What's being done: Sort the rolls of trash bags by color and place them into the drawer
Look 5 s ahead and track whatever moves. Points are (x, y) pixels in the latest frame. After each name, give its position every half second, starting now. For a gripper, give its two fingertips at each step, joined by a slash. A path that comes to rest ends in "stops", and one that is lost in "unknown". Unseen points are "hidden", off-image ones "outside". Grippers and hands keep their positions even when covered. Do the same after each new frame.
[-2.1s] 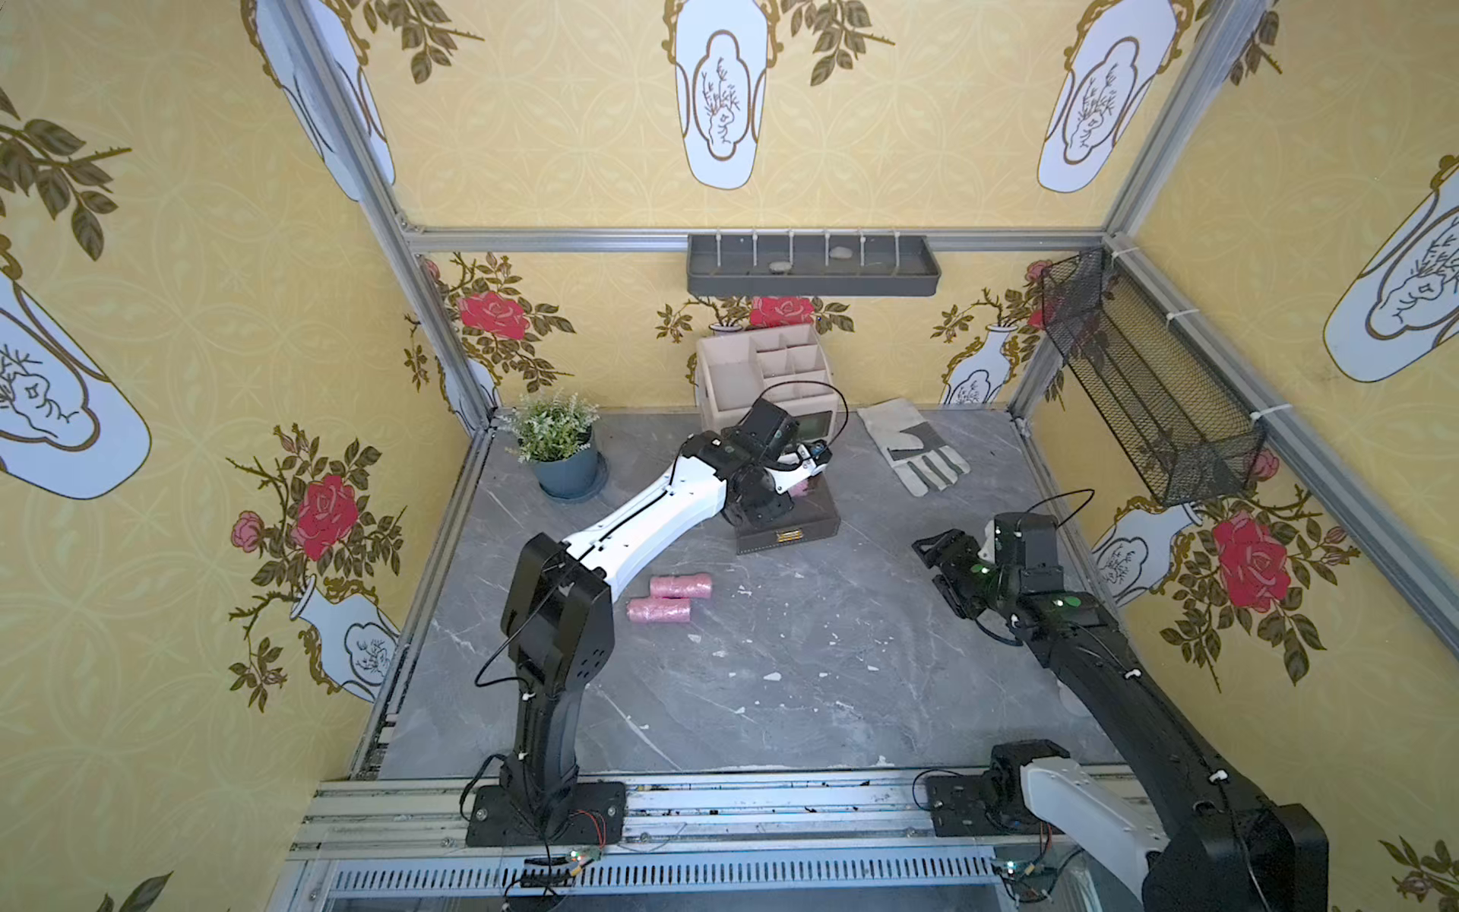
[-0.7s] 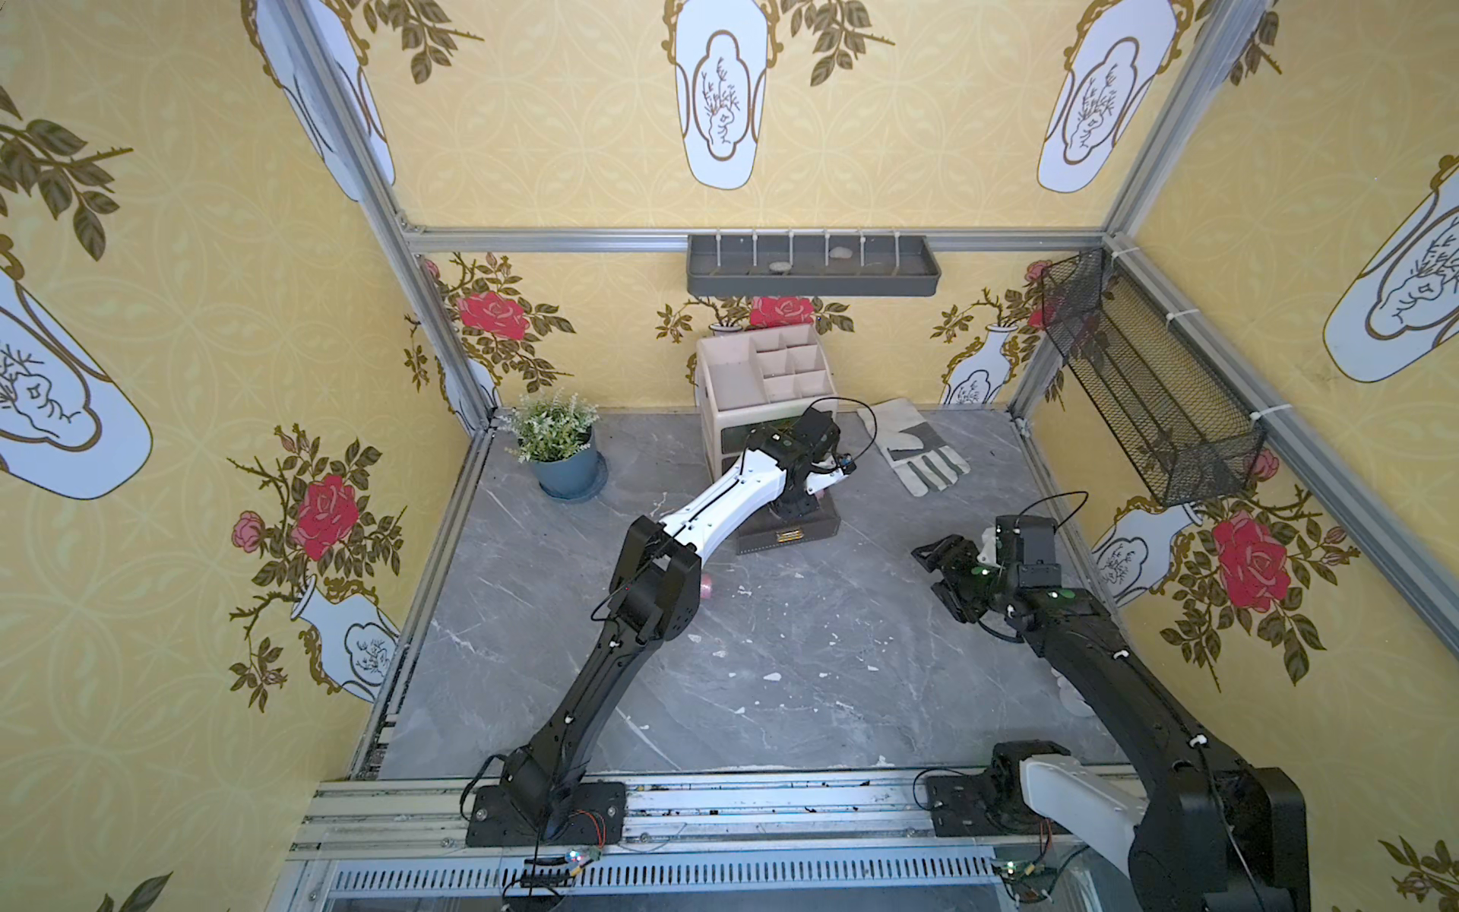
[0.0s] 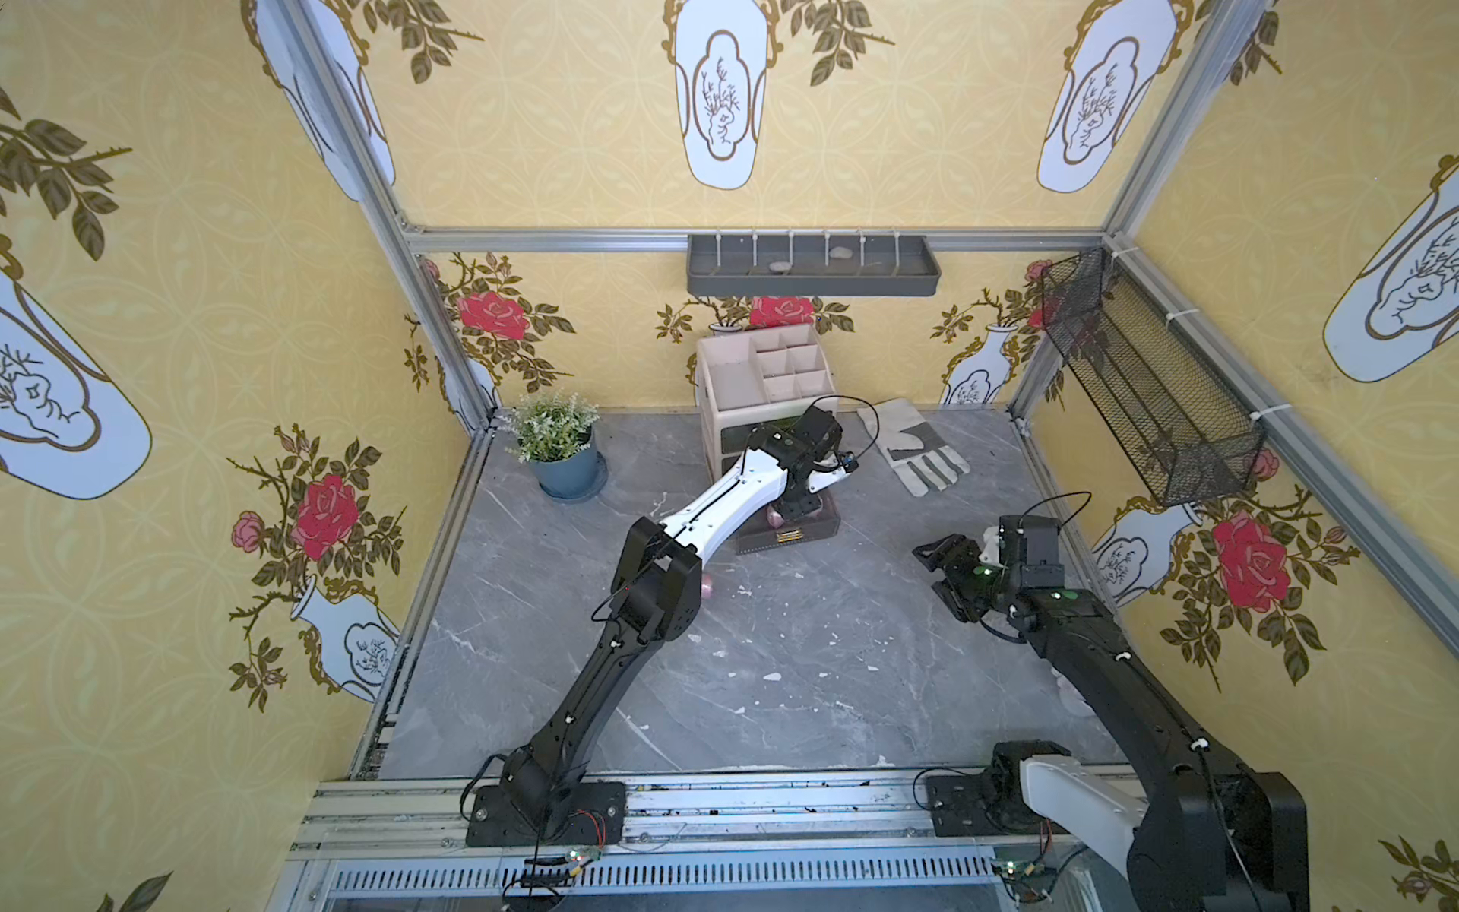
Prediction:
pink trash bag roll: hidden (659, 609) (659, 609) (659, 609) (659, 609) (659, 609) (659, 609) (659, 606) (690, 586) (745, 552) (792, 520)
robot's left gripper: (788, 489)/(796, 506) (802, 465)/(812, 484) (747, 441)/(771, 467) (518, 542)/(565, 539) (453, 589)/(503, 569) (445, 597)/(495, 575) (445, 598)/(494, 576) (446, 598)/(496, 577) (447, 598)/(496, 577) (455, 591)/(505, 571) (491, 579)/(538, 561)
robot's right gripper: (915, 550)/(932, 583) (917, 544)/(936, 579) (924, 526)/(940, 560) (783, 541)/(811, 569) (671, 561)/(690, 592) (648, 576)/(661, 607) (652, 593)/(663, 620) (658, 599)/(664, 619) (659, 605)/(663, 615) (676, 595)/(679, 600) (808, 514)/(812, 520)

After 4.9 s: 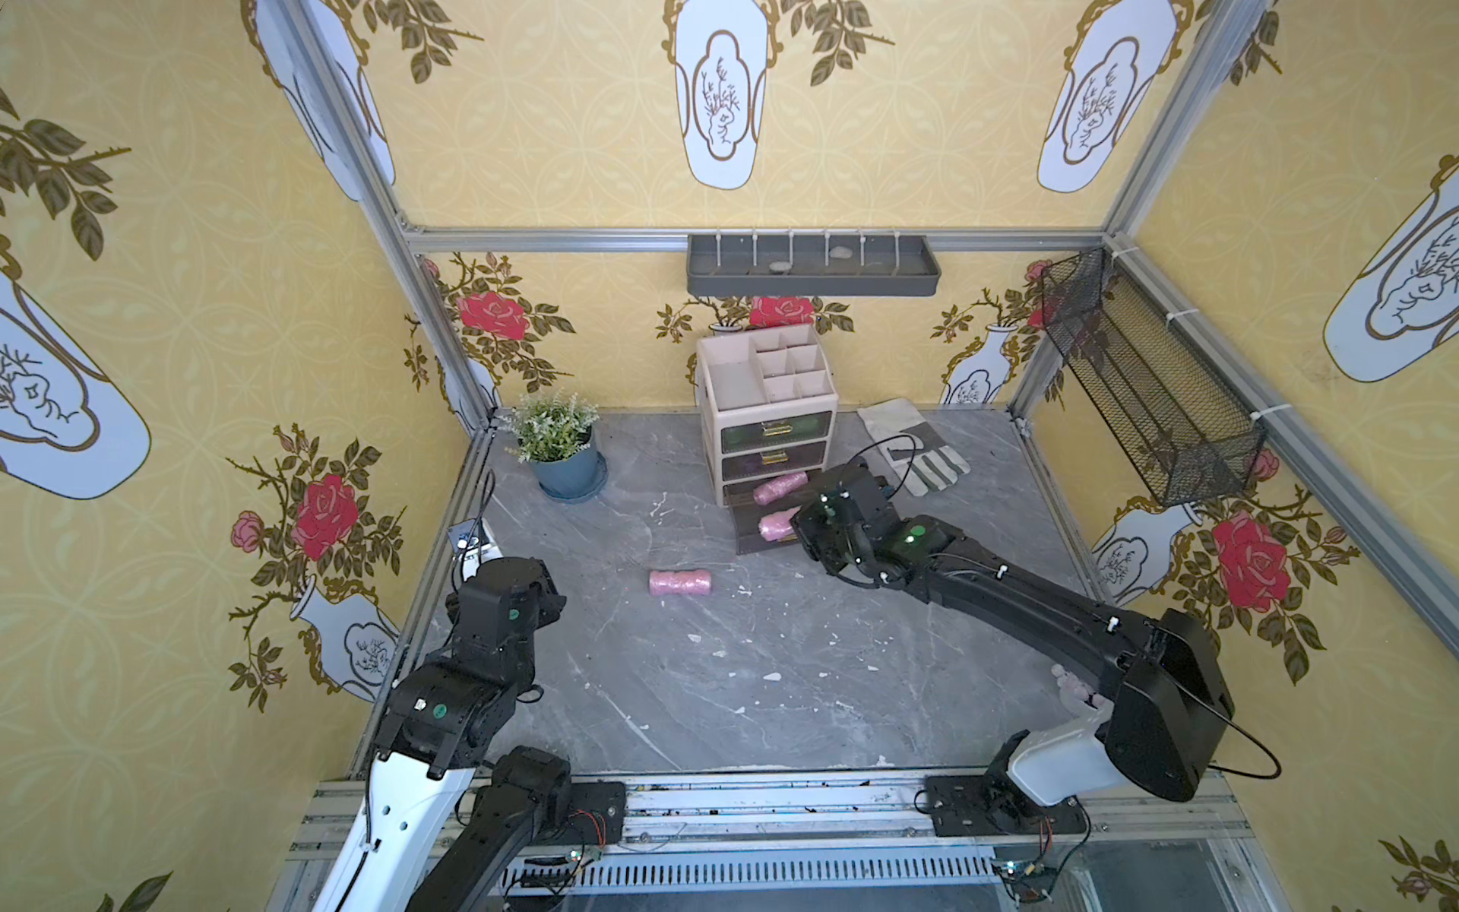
robot's left gripper: (486, 580)/(533, 562) (498, 578)/(546, 561) (504, 578)/(551, 562) (503, 578)/(551, 562) (502, 578)/(551, 562) (503, 578)/(552, 562) (554, 565)/(592, 559) (644, 519)/(678, 538) (656, 550)/(678, 579) (666, 571)/(682, 591) (668, 581)/(680, 596)
robot's right gripper: (792, 520)/(795, 526) (817, 503)/(822, 510) (799, 491)/(804, 499) (792, 488)/(799, 497) (790, 482)/(799, 495) (803, 474)/(814, 490) (859, 497)/(874, 516) (921, 521)/(938, 543) (925, 535)/(942, 557) stops

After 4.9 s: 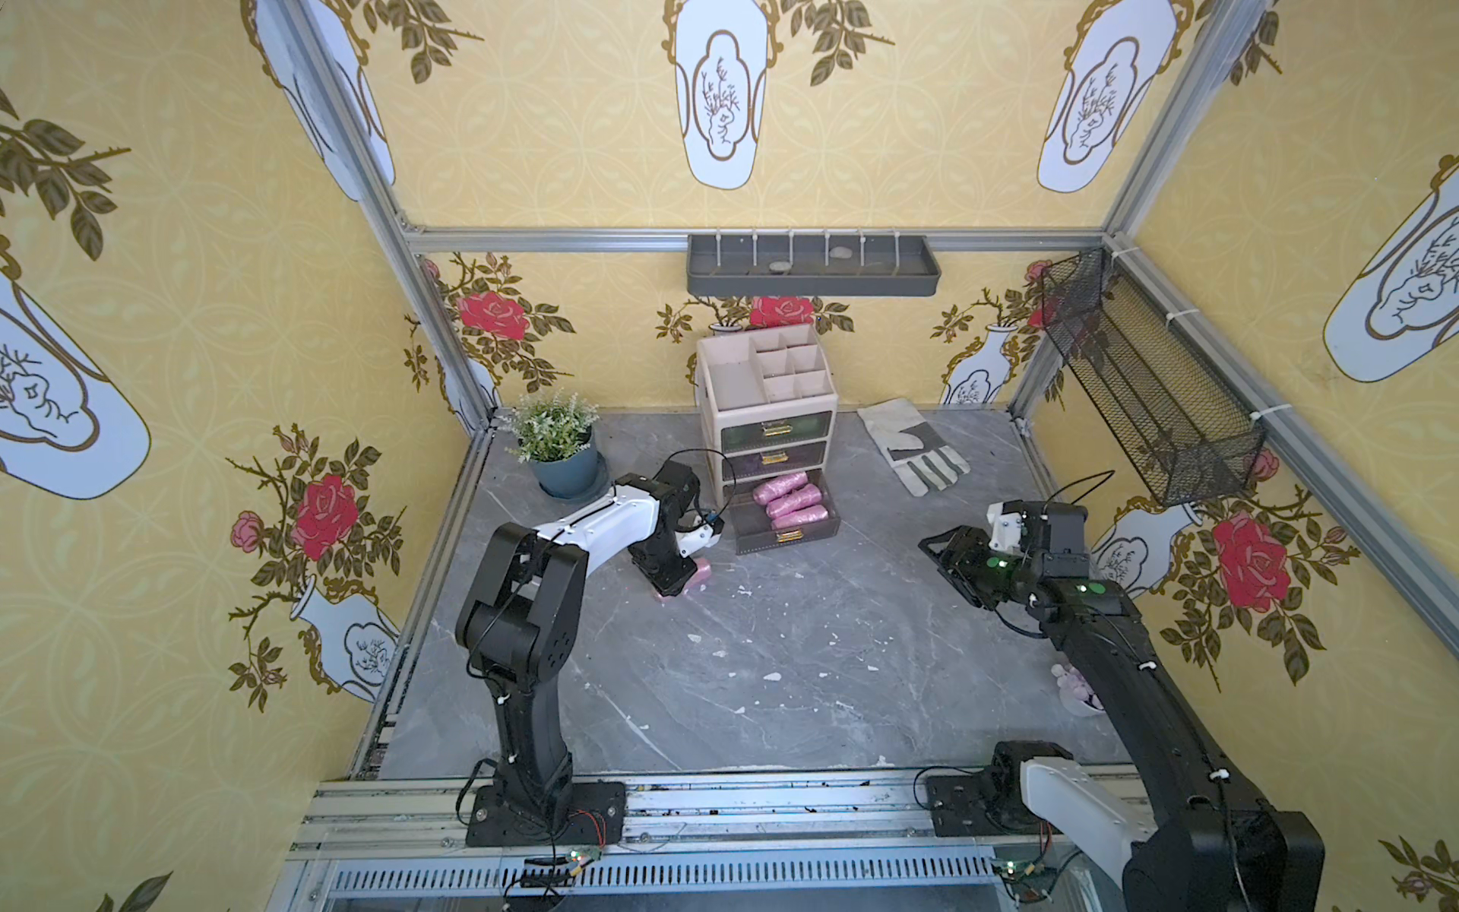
pink trash bag roll: (684, 584) (684, 584) (704, 520) (750, 502) stops
robot's left gripper: (666, 579)/(679, 593) (673, 590)/(678, 595) (693, 545)/(699, 548) (752, 505)/(758, 504) (757, 513)/(763, 512) (750, 511)/(755, 510) (751, 514)/(756, 512) (743, 512)/(763, 505) (700, 434)/(732, 423) (667, 380)/(696, 371) (686, 389)/(707, 382)
robot's right gripper: (921, 543)/(937, 565) (921, 543)/(938, 566) (921, 543)/(937, 565) (923, 544)/(939, 567) (922, 545)/(938, 568) (922, 546)/(939, 568) (922, 546)/(938, 568) (922, 546)/(939, 569) (898, 542)/(913, 567) (820, 553)/(837, 576) (809, 549)/(826, 572)

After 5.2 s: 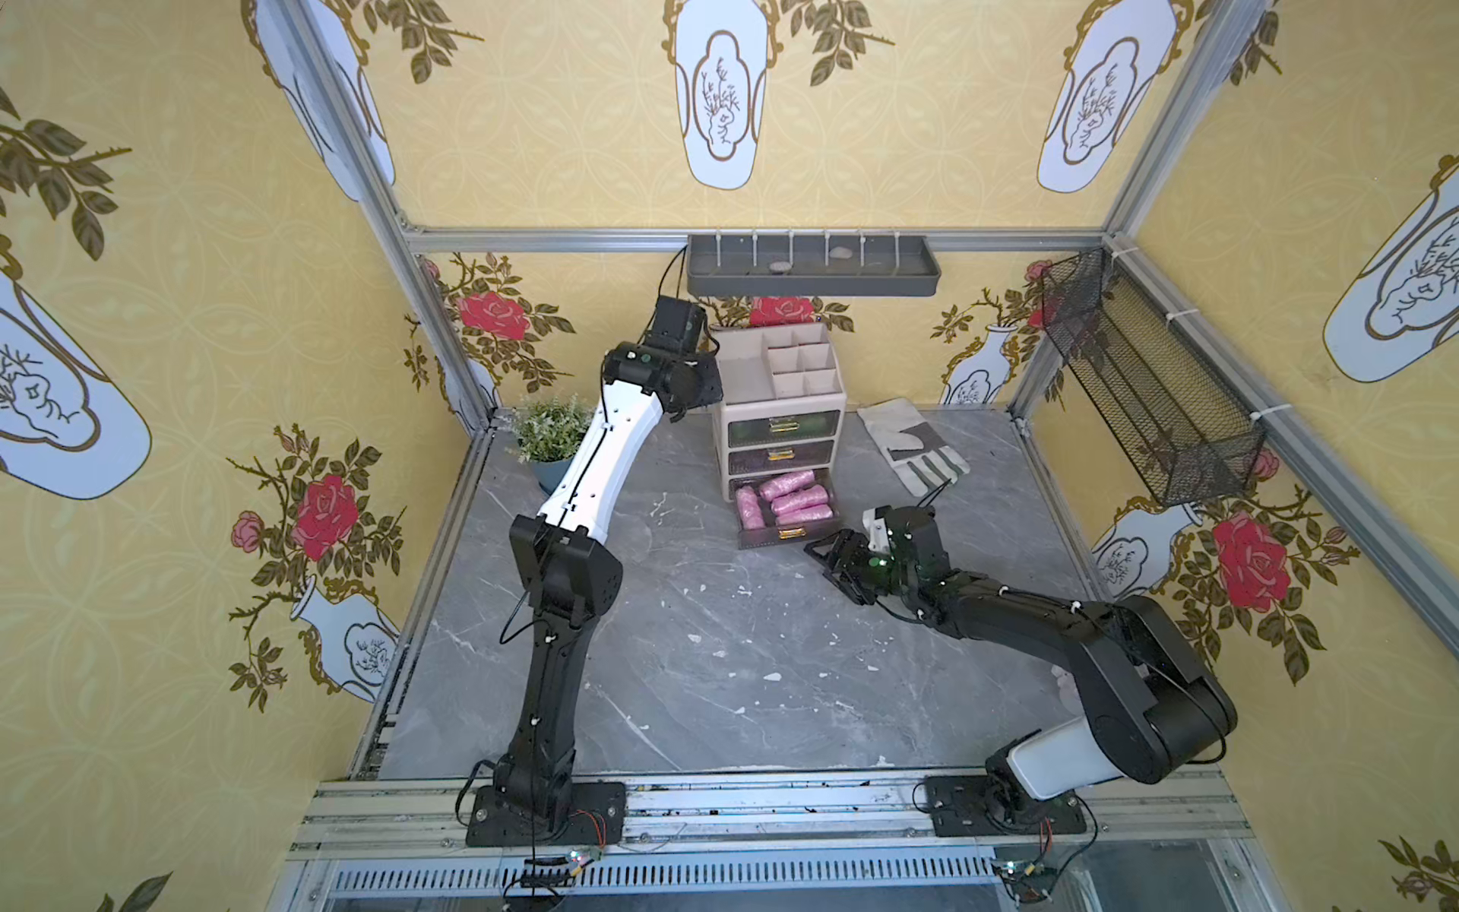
dark translucent drawer with gold handle: (787, 508) (791, 508) (788, 510) (785, 512) (784, 502) (783, 481) stops
robot's left gripper: (693, 393)/(716, 387) (719, 372)/(745, 365) (721, 383)/(736, 380) (726, 384)/(728, 384) (727, 385)/(729, 384) (728, 386)/(731, 385) (728, 386)/(731, 385) (676, 380)/(737, 376) (591, 500)/(653, 502) (504, 571)/(569, 554) (507, 568)/(566, 554)
robot's right gripper: (806, 548)/(822, 570) (809, 543)/(825, 566) (813, 543)/(828, 565) (810, 547)/(817, 559) (795, 535)/(799, 544) (800, 498)/(804, 507) (795, 484)/(798, 495) (815, 468)/(833, 492) (941, 517)/(989, 538) (988, 532)/(1042, 554) (974, 551)/(1027, 570)

